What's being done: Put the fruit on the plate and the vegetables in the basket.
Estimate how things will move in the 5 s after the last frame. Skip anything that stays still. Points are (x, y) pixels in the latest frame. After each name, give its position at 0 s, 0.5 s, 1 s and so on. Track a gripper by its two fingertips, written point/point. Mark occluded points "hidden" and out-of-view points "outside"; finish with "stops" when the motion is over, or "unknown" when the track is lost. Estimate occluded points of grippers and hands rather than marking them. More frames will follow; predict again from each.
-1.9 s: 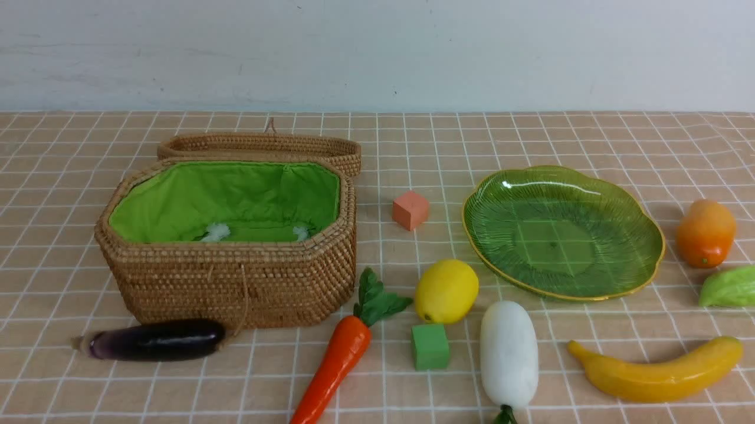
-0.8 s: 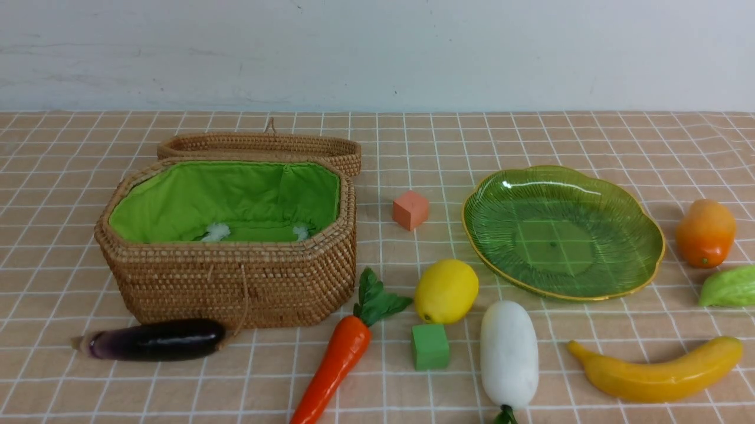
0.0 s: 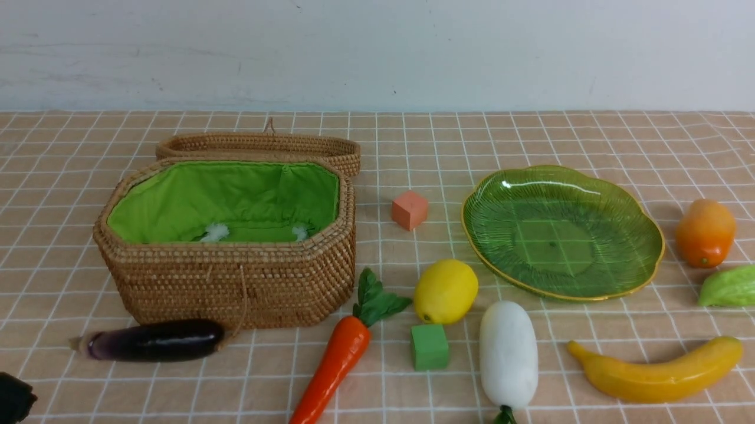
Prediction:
purple eggplant: (153, 340) (153, 340) (153, 340) (153, 340) (153, 340) (153, 340) (153, 340) (155, 340) (145, 359) (119, 392) (142, 106)
robot's left gripper: (13, 399)/(18, 390) outside (126, 365)/(126, 365) (35, 361)/(35, 361) (46, 362)/(48, 364) (63, 316)/(77, 368) (116, 310)/(121, 360) (123, 333)/(131, 375) (110, 377)/(117, 402) (75, 402)/outside (125, 155)/(153, 177)

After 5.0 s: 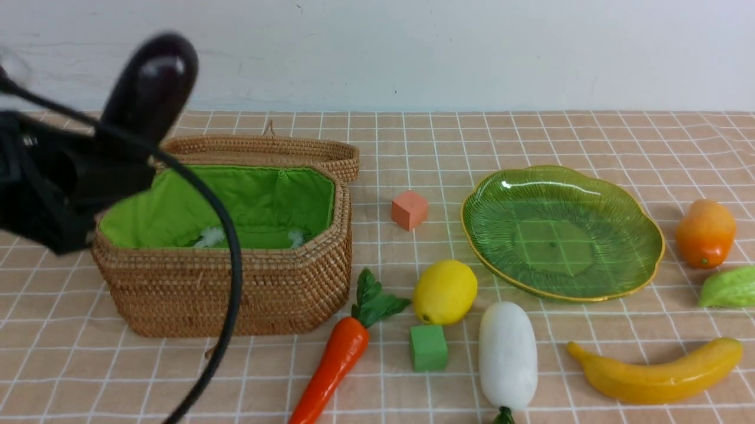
purple eggplant: (142, 106) (210, 106) (225, 210) hidden hidden hidden hidden hidden hidden hidden hidden
orange carrot: (342, 353) (342, 353) (342, 353) (342, 353) (342, 353) (342, 355) (342, 323) (307, 185) (250, 197) (225, 220) (239, 246)
robot's left gripper: (125, 155)/(153, 177) (191, 137)/(211, 158) (187, 158)/(215, 186) (220, 193)/(255, 204) (296, 379)/(298, 380) (304, 386)/(344, 411) (325, 378)/(347, 395) (237, 168)/(257, 191) (189, 190)/(199, 224) (305, 237)/(327, 248) (424, 254)/(463, 282)

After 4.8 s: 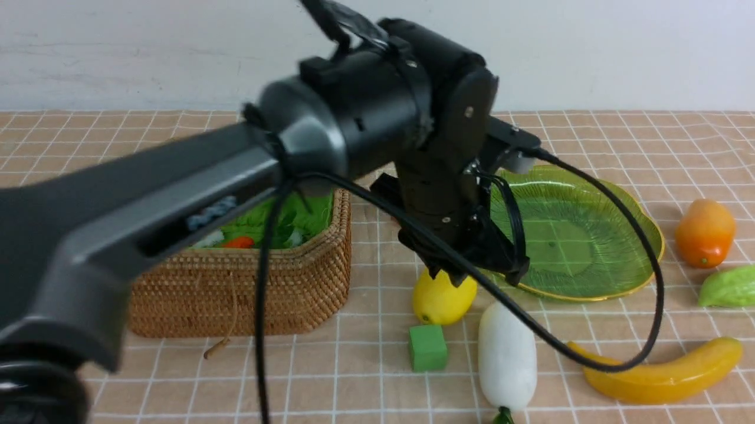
yellow lemon: (446, 292) (434, 286) (449, 239) (502, 234) (542, 238) (549, 236) (559, 248) (569, 258) (571, 264) stops
white radish: (508, 357) (508, 357) (508, 357) (508, 357) (508, 357) (508, 357) (508, 357) (500, 358) (499, 296) (321, 181) (251, 202)
robot's left gripper: (442, 264)/(461, 276) (422, 261)/(465, 296) (426, 230)/(466, 265) (536, 206)/(579, 231) (527, 164)/(582, 193) (458, 70)/(458, 70) (496, 340)/(503, 344) (487, 337)/(547, 370) (495, 302)/(547, 331) (268, 126)/(306, 172) (249, 156)/(277, 199)

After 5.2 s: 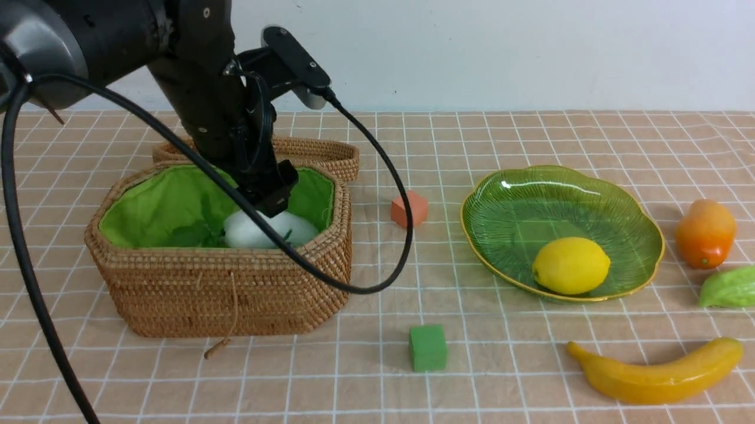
yellow lemon: (572, 266) (572, 266) (572, 266) (572, 266) (572, 266) (564, 261) (560, 259) stops
yellow banana: (658, 377) (658, 378) (658, 379) (662, 367) (680, 303) (662, 236) (601, 223) (571, 232) stops
orange mango: (705, 233) (705, 233) (705, 233) (705, 233) (705, 233) (705, 233) (705, 233) (703, 233) (694, 217) (681, 179) (624, 230)
robot's left gripper: (241, 162)/(278, 209) (221, 153)/(222, 154) (153, 390)/(153, 390) (145, 391)/(145, 391) (166, 347)/(166, 347) (180, 310)/(180, 310) (181, 307)/(181, 307) (182, 306)/(182, 306) (198, 303)/(198, 303) (219, 269)/(219, 269) (229, 240)/(230, 240)
robot's right gripper: outside (744, 319)/outside (726, 337)/outside (656, 369)/(714, 396) (675, 351)/(710, 362) (641, 191)/(667, 187) (610, 201)/(651, 193) (739, 201)/outside (676, 226)/(719, 251) (668, 173)/(711, 190) (605, 206)/(661, 208)

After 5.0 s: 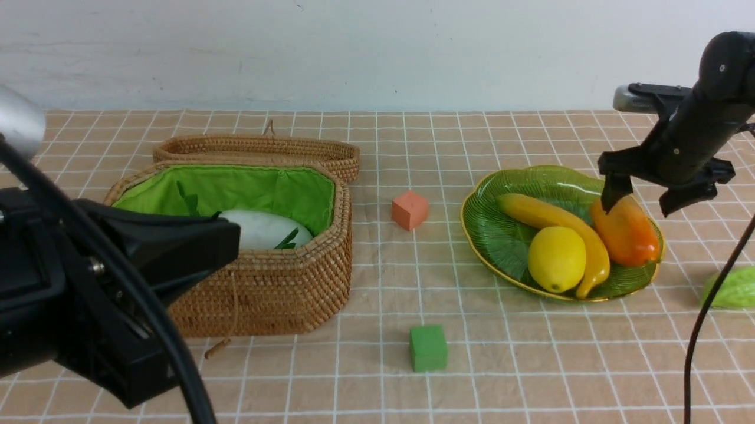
green gourd: (735, 287) (735, 287) (741, 290) (747, 293) (446, 90) (273, 200) (201, 226) (192, 227) stops
robot's left gripper: (229, 240)/(230, 240) (230, 228)/(231, 229) (229, 243)/(230, 243) (213, 266)/(214, 266) (69, 255)/(71, 256) (42, 281)/(45, 282) (88, 284)/(90, 285) (109, 415)/(111, 416) outside outside outside
robot's right gripper: (605, 206)/(661, 208) (737, 231)/outside (732, 278)/outside (722, 276)/outside (403, 98)/(435, 89) (215, 183)/(261, 140) (441, 178)/(455, 168) (663, 365)/(664, 365) outside outside outside

